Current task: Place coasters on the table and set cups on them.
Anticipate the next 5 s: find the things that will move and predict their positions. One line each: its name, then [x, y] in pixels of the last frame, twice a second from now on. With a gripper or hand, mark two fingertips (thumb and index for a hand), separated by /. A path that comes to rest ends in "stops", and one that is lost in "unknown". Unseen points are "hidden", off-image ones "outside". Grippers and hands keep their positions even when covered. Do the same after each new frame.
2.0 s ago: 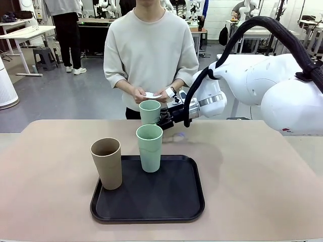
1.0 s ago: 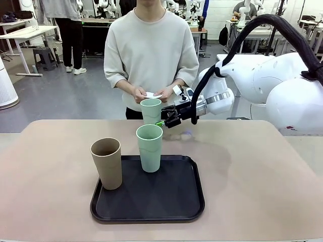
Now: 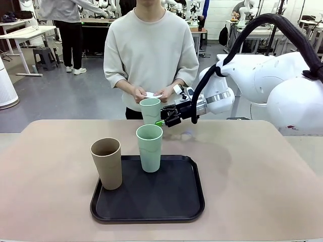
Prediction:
robot's right gripper: [156, 116]/[156, 124] [155, 116]/[156, 124] [161, 120]/[161, 127] [169, 120]/[168, 127] [195, 111]/[194, 119] [226, 104]/[227, 115] [244, 99]/[245, 112] [247, 100]/[246, 113] [247, 99]/[246, 113] [246, 99]/[246, 113] [275, 101]/[264, 110]

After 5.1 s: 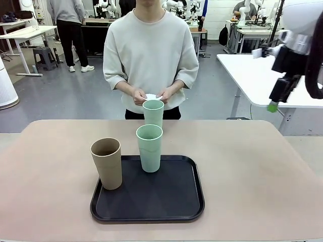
white scalloped coaster: [152, 97] [152, 97] [153, 97] [153, 97] [146, 97] [118, 102] [70, 136] [59, 144] stops
hand on the left: [146, 98]/[146, 101] [147, 98]/[146, 101] [148, 98]/[147, 101] [146, 98]/[146, 101] [138, 97]/[139, 101] [110, 101]/[113, 103] [64, 132]/[60, 130] [75, 126]/[71, 126] [141, 108]/[142, 102] [142, 103]/[144, 101] [142, 103]/[143, 101]
robot's left gripper: outside outside outside outside outside outside outside outside outside [11, 101]/outside [33, 119]/[20, 105]
robot's right gripper: [288, 103]/[274, 111] [298, 107]/[284, 111] [315, 125]/[313, 110] outside outside stops

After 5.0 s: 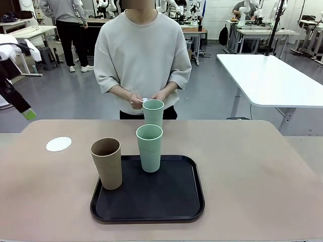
white scalloped coaster: [148, 101] [152, 101] [155, 101] [157, 101] [158, 101] [157, 100] stops
hand on the left: [142, 103]/[143, 101] [145, 102]/[147, 101] [147, 101]/[150, 101] [150, 100]/[152, 100] [151, 100]/[153, 99] [150, 100]/[153, 99] [150, 99]/[151, 99] stops
hand on the right: [151, 99]/[154, 102] [156, 99]/[158, 102] [160, 99]/[161, 102] [160, 99]/[163, 103] [160, 99]/[163, 103] [159, 99]/[162, 102] [157, 98]/[161, 101] stops
robot's left gripper: [33, 119]/[20, 105] [33, 122]/[22, 108] [43, 124]/[37, 111] [57, 140]/[65, 125] [61, 152]/[72, 138] [59, 153]/[71, 139] [59, 161]/[72, 145] [70, 164]/[79, 146] [81, 167]/[91, 150] [88, 167]/[98, 151] [93, 170]/[104, 154]

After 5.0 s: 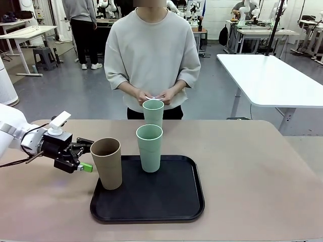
brown cup: [107, 163] [107, 163] [108, 164] [109, 163] [111, 162] [113, 162] [113, 162] [115, 162] [115, 162] [110, 158] [98, 148]
robot's left gripper: [93, 170]/[104, 154] [96, 173]/[108, 157] [97, 177]/[110, 159] [99, 177]/[112, 159] [103, 177]/[116, 159] [106, 177]/[119, 159] [109, 175]/[121, 159] [112, 175]/[124, 159] [119, 173]/[125, 165] [121, 171]/[125, 166] [91, 156]/[102, 142]

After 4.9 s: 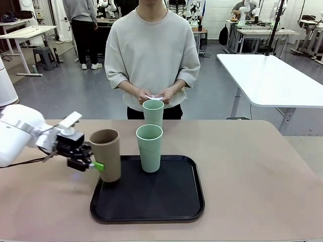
brown cup: [106, 154] [65, 121] [41, 101] [43, 98] [43, 97] [41, 102] [45, 107] [46, 113] [46, 118] [48, 121] [49, 124]
robot's left gripper: [101, 165]/[112, 151] [48, 119]/[61, 107] [42, 114]/[54, 104] [44, 110]/[57, 99] [43, 108]/[53, 98] [44, 114]/[52, 106] [48, 117]/[55, 110] [48, 119]/[55, 111] [44, 129]/[54, 120] [47, 131]/[57, 122] [48, 133]/[58, 124]

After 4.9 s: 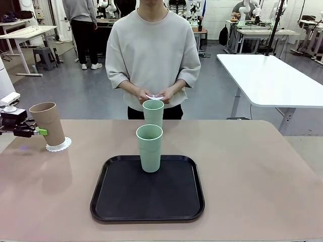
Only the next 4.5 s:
robot's left gripper: [48, 133]/[58, 124] [50, 135]/[60, 126] [51, 136]/[60, 127] [51, 136]/[61, 127] [50, 139]/[61, 128] [50, 140]/[61, 129] [47, 143]/[58, 132] [39, 142]/[49, 131] outside/[7, 116] outside

